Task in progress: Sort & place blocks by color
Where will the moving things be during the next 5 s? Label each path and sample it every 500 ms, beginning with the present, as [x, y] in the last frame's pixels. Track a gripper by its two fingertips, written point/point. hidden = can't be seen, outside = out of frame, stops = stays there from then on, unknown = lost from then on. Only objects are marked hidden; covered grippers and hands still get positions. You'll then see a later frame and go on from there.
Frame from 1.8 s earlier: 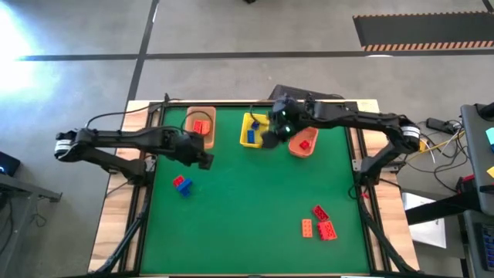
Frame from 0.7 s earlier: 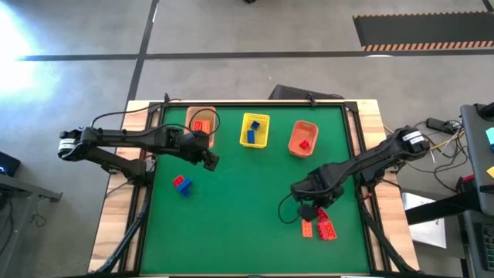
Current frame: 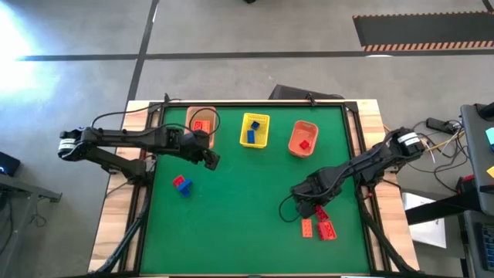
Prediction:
long red brick: [320, 213] [320, 213] [299, 177] [299, 136] [300, 131] [300, 136] stops
robot's left gripper: [208, 157]/[217, 161] [208, 156]/[217, 160] [210, 156]/[219, 160] [217, 151]/[225, 154] [214, 146]/[221, 149] [210, 148]/[218, 151] [191, 163]/[201, 165] [187, 174]/[196, 179] [183, 177]/[191, 185] [185, 179]/[189, 184] [186, 180]/[189, 182]
robot's right gripper: [312, 212]/[321, 205] [313, 210]/[318, 207] [293, 172]/[298, 169] [295, 119]/[301, 117] [296, 116]/[303, 114] [293, 116]/[301, 115] [293, 110]/[300, 109] stops

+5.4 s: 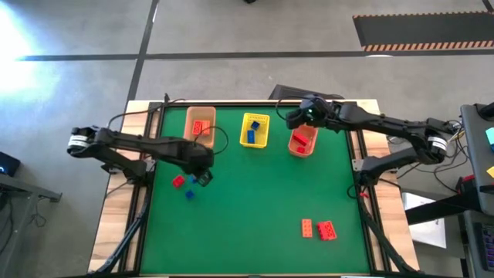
long blue brick: [196, 177] [246, 142] [249, 139] [251, 135] stops
robot's left gripper: [198, 170]/[201, 173] [244, 137]/[246, 140] [252, 128]/[255, 130] [251, 126]/[254, 127] [250, 125]/[255, 128] [252, 129]/[256, 132] [249, 126]/[253, 129] stops
robot's right gripper: [294, 114]/[301, 112] [295, 116]/[301, 114] [292, 121]/[298, 119] [292, 122]/[297, 120] [292, 122]/[297, 120] [287, 140]/[291, 138] [293, 190]/[298, 190] [317, 231]/[322, 229] [319, 236]/[328, 232] [319, 233]/[325, 231] [320, 229]/[324, 227]

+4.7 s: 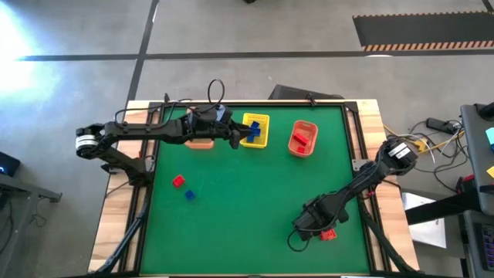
long red brick: [323, 231] [315, 219] [305, 189] [301, 190] [298, 191] [295, 187] [298, 162] [301, 137] stops
long orange brick: [330, 230] [322, 219] [310, 188] stops
robot's left gripper: [249, 128]/[252, 132] [249, 128]/[252, 132] [249, 128]/[252, 132] [249, 128]/[252, 132] [249, 128]/[252, 131] [249, 128]/[252, 131] [249, 128]/[252, 131] [248, 127]/[252, 131] [248, 128]/[252, 131] [224, 150]/[229, 154] [193, 175]/[198, 181]
robot's right gripper: [320, 233]/[324, 231] [313, 219]/[317, 217] [301, 189]/[305, 187] [296, 186]/[305, 183] [288, 190]/[297, 186] [289, 192]/[295, 189] [284, 171]/[289, 169] [295, 132]/[301, 132] [294, 132]/[303, 132] [296, 125]/[305, 126] [297, 124]/[306, 124]

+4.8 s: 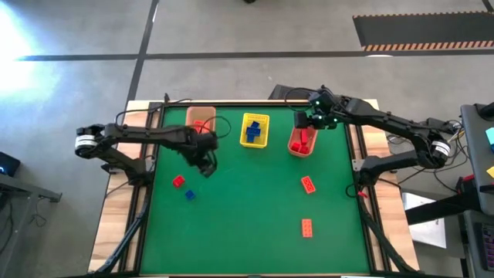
small blue brick: [189, 195] [189, 195] hidden hidden hidden hidden hidden [257, 134] [259, 139] stops
robot's left gripper: [199, 165]/[205, 170] [189, 184]/[194, 191] [186, 187]/[193, 198] [187, 191]/[194, 200] [191, 194]/[195, 198] [238, 152]/[241, 157] [253, 124]/[257, 128] [256, 133]/[260, 136] [254, 130]/[262, 135] [252, 120]/[258, 126] [245, 117]/[251, 123]
robot's right gripper: [297, 124]/[306, 124] [297, 124]/[305, 124] [297, 124]/[306, 124] [297, 124]/[306, 124] [297, 124]/[306, 124] [301, 121]/[309, 121] [302, 120]/[310, 120] [302, 120]/[310, 120] [302, 120]/[310, 120] [297, 132]/[304, 133] [307, 169]/[317, 168]

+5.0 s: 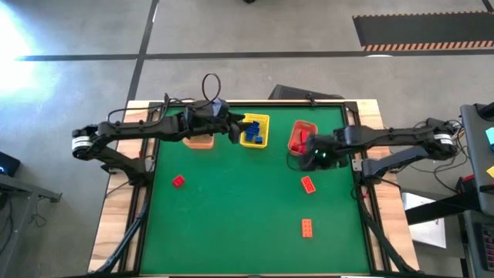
long orange brick: [308, 185] [308, 185] [308, 185] [303, 181] [277, 165] [251, 149] [251, 150] [251, 150] [239, 145] [193, 129] [195, 130]
robot's left gripper: [245, 117]/[251, 123] [245, 118]/[251, 124] [245, 118]/[251, 124] [246, 120]/[251, 126] [243, 121]/[247, 129] [247, 133]/[246, 142] [257, 142]/[257, 151] [258, 146]/[258, 150] [244, 140]/[245, 144] [192, 119]/[197, 123] [195, 128]/[201, 130]
robot's right gripper: [307, 169]/[317, 168] [306, 183]/[319, 178] [305, 190]/[315, 183] [305, 191]/[310, 187] [274, 176]/[277, 172] [249, 155]/[249, 149] [248, 155]/[249, 150] [248, 156]/[249, 149] [256, 152]/[260, 143] [259, 149]/[264, 141] [259, 150]/[264, 141]

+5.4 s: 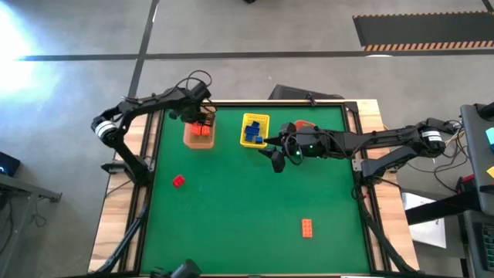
small red brick: [178, 181] [178, 181] [178, 181] [178, 181] [178, 181] hidden hidden hidden [179, 183] [197, 168] [226, 142]
robot's left gripper: [195, 122]/[200, 124] [191, 120]/[198, 121] [193, 116]/[201, 117] [206, 124]/[212, 128] [204, 172]/[210, 176] [175, 182]/[182, 187] [175, 179]/[180, 185] [175, 177]/[181, 183] [176, 179]/[181, 185] [191, 178]/[194, 183] [229, 144]/[230, 148]
robot's right gripper: [259, 150]/[264, 141] [259, 150]/[264, 141] [259, 150]/[264, 141] [259, 147]/[264, 137] [260, 140]/[266, 129] [260, 139]/[266, 129] [260, 140]/[266, 129] [260, 140]/[266, 129] [260, 140]/[266, 130] [260, 139]/[266, 129] [254, 137]/[258, 123]

